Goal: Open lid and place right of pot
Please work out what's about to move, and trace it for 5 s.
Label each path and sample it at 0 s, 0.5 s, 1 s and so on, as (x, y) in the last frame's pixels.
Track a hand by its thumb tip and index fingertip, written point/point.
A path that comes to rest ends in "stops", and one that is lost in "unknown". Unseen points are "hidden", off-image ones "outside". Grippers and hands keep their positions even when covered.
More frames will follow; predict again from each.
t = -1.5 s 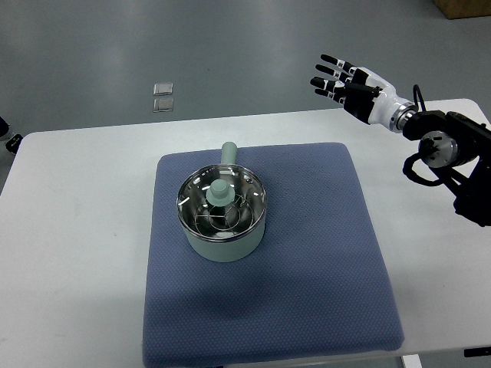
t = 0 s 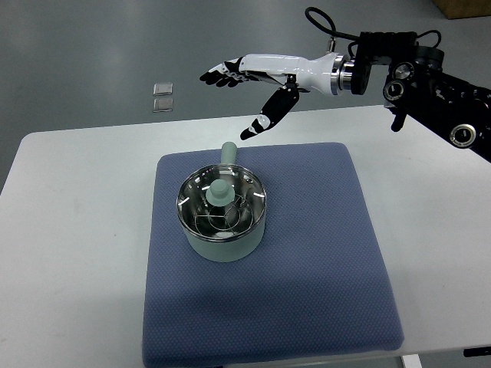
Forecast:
glass lid with green knob: (222, 202) (222, 202) (222, 202) (222, 202) (221, 202) (221, 201) (221, 200) (222, 196) (224, 190) (248, 167) (314, 159)
white and black robot hand: (242, 137)/(201, 78) (232, 194)/(169, 164) (243, 197)/(181, 177) (243, 194)/(190, 178) (237, 194)/(196, 183) (232, 193)/(203, 189) (229, 191)/(207, 192) (229, 187)/(208, 187) (231, 180)/(209, 180) (255, 156)/(234, 154) (324, 149)/(304, 145)

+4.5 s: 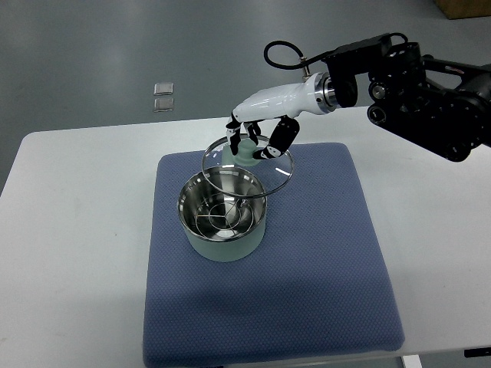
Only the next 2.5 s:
glass lid with green knob: (248, 166) (314, 159) (318, 195) (312, 209) stops
white and black robot hand: (255, 156)/(234, 153) (324, 149)/(304, 145) (328, 187)/(309, 182) (323, 180)/(294, 143) (316, 140)/(298, 95) (313, 114)/(300, 90)

